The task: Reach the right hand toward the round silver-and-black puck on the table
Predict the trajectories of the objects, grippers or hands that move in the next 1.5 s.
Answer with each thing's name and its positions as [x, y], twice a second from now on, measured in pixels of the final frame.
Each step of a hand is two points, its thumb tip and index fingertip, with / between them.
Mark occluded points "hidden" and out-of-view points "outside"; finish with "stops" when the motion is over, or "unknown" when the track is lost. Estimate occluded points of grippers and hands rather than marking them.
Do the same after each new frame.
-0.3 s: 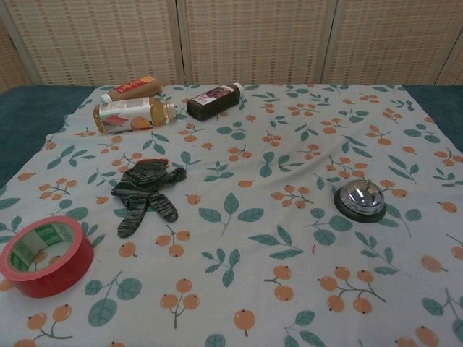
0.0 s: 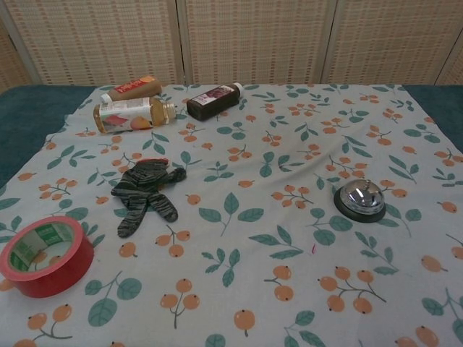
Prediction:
right robot hand: outside [462, 168]/[411, 145] [395, 189]/[346, 174] [409, 173]/[354, 152]

